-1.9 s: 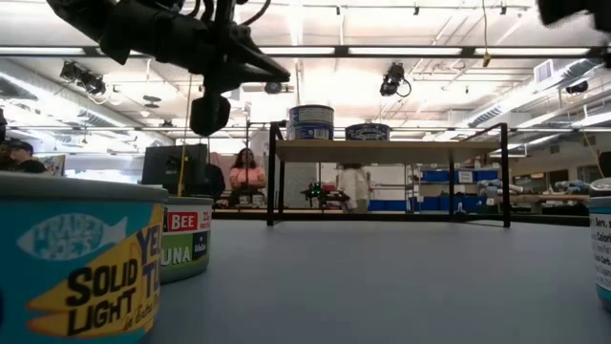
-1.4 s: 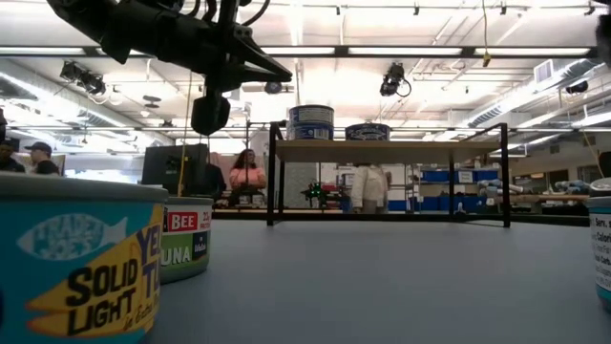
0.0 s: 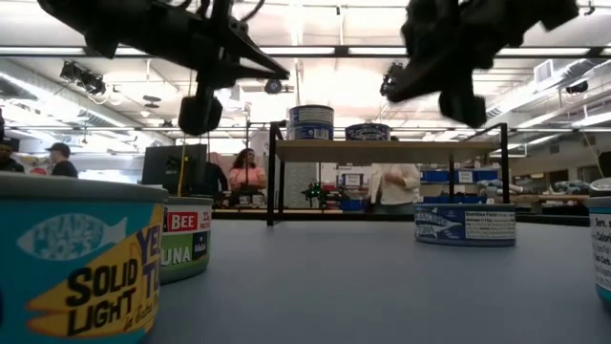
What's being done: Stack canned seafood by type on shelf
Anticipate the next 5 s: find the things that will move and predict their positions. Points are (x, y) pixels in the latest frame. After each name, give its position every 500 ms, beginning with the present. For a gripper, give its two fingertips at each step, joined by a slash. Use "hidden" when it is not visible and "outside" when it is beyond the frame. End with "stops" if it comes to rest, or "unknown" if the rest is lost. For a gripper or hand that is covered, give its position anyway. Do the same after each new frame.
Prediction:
blue tuna can with nutrition label: (465, 225) (465, 225) (448, 225) (404, 223) (380, 223) (380, 223) (379, 223) (377, 219) (375, 216) (368, 221) (364, 223)
robot's left gripper: (289, 78)/(290, 75) (394, 55)/(394, 54) (377, 87)/(377, 86) (348, 127)/(348, 127) (334, 152)/(335, 151) (352, 175)/(352, 175) (341, 200)/(341, 200) (331, 213)/(331, 212) (329, 217)/(329, 217) (328, 217)/(328, 217) (323, 224)/(323, 224)
robot's right gripper: (393, 97)/(393, 97) (500, 127)/(500, 127) (534, 214)/(534, 214) (451, 204)/(451, 204) (436, 175)/(436, 175) (441, 182)/(441, 182) (446, 185)/(446, 185) (446, 178)/(455, 191) (408, 159)/(439, 195) (384, 194)/(416, 235) (381, 173)/(409, 213)

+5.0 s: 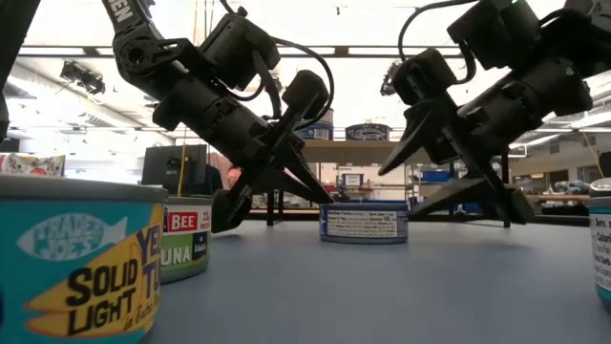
blue tuna can with nutrition label: (364, 223) (362, 221) (364, 223) (363, 221) (362, 220) (360, 218) (356, 213) (360, 173) (364, 132) (368, 92) (368, 102)
robot's left gripper: (323, 224)/(323, 224) (318, 229)/(318, 229) (318, 234)/(318, 234) (314, 239)/(314, 239) (313, 240)/(313, 240) (311, 242)/(311, 242) (317, 232)/(317, 232) (309, 176)/(311, 172) (273, 118)/(274, 114) stops
robot's right gripper: (381, 173)/(409, 213) (391, 190)/(421, 228) (388, 189)/(418, 226) (387, 189)/(416, 225) (385, 186)/(414, 223) (366, 205)/(398, 246) (366, 201)/(382, 222) (357, 191)/(371, 212) (337, 132)/(345, 152) (375, 86)/(380, 101) (374, 91)/(378, 104)

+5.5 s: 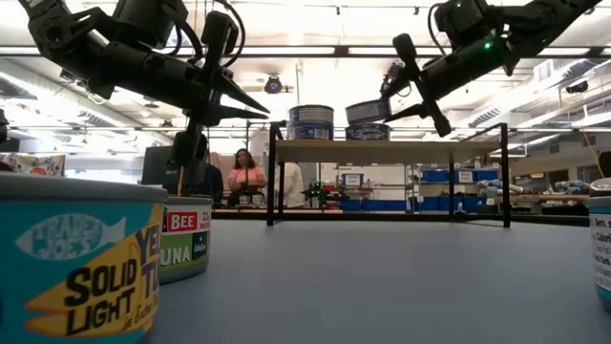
robot's right gripper: (375, 104)/(381, 117) (369, 106)/(375, 119) (370, 102)/(376, 115) (374, 109)/(380, 122) (372, 106)/(382, 127) (373, 108)/(383, 128) (379, 107)/(389, 127) (381, 107)/(390, 127) (383, 105)/(392, 126) (384, 103)/(393, 123) (390, 102)/(401, 120)

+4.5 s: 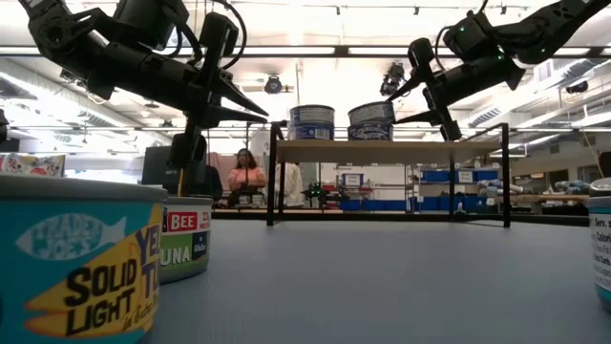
blue tuna can with nutrition label: (370, 115) (370, 117) (370, 117) (369, 117) (361, 120) (354, 123) (347, 126) stops
dark blue tuna can: (370, 134) (370, 134) (370, 134) (369, 134) (361, 136) (354, 138) (347, 140) stops
robot's left gripper: (268, 119)/(269, 115) (268, 119)/(269, 115) (267, 118)/(269, 114) (268, 119)/(269, 115) (268, 119)/(269, 115) (267, 120)/(268, 116) (267, 120)/(268, 116) (267, 120)/(268, 116) (235, 73)/(235, 72) (149, 118)/(149, 118) (110, 93)/(110, 92)
robot's right gripper: (384, 103)/(393, 123) (390, 102)/(401, 120) (397, 103)/(405, 115) (400, 126)/(400, 126) (389, 138)/(389, 138) (368, 136)/(368, 136) (359, 134)/(359, 134) (367, 130)/(367, 130) (410, 53)/(410, 53) (421, 10)/(421, 10) (465, 37)/(465, 37)

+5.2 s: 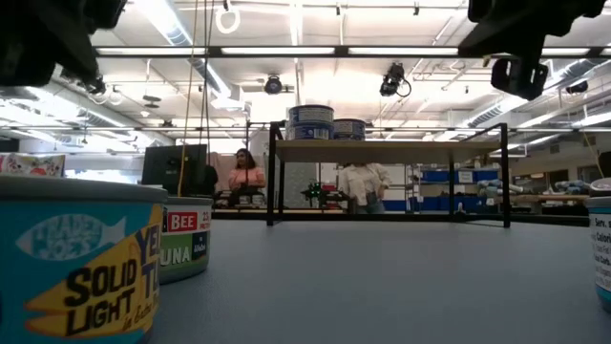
teal tuna can: hidden hidden (184, 224) (241, 225) (251, 224) (251, 224) (272, 224) (302, 223) (308, 223) stops
robot's left gripper: (86, 76)/(86, 76) (43, 173)/(43, 173) (128, 202)/(128, 202) (283, 178)/(283, 178) (246, 92)/(246, 92) (186, 173)/(186, 173) (222, 204)/(222, 204) (315, 198)/(315, 198) (288, 145)/(288, 145) (296, 171)/(296, 171) (268, 197)/(268, 197)
robot's right gripper: (462, 53)/(462, 53) (455, 34)/(455, 34) (460, 23)/(460, 23) (461, 15)/(461, 15) (455, 19)/(455, 19) (456, 18)/(456, 18) (458, 16)/(458, 17) (451, 3)/(451, 3) (448, 0)/(448, 1) outside outside

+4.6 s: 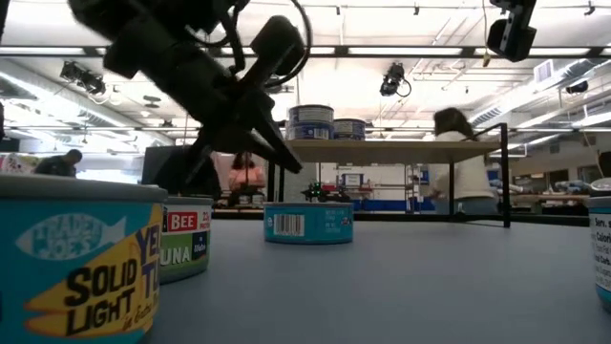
teal tuna can: (308, 223) (308, 223) (307, 223) (305, 223) (304, 223) (318, 223) (332, 223) (346, 224) (353, 224) (360, 224) (362, 224)
robot's left gripper: (299, 171)/(299, 171) (258, 206)/(258, 206) (284, 177)/(284, 177) (268, 202)/(268, 202) (269, 205)/(269, 205) (304, 186)/(304, 186) (234, 185)/(234, 185) (296, 199)/(296, 199) (300, 143)/(300, 143) (334, 102)/(334, 102) (314, 129)/(314, 129)
robot's right gripper: outside outside (447, 31)/(447, 31) (450, 59)/(450, 59) (450, 57)/(450, 57) (450, 57)/(450, 57) (447, 56)/(447, 56) (446, 52)/(446, 52) (443, 45)/(443, 45) (440, 22)/(440, 22) (437, 25)/(437, 25)

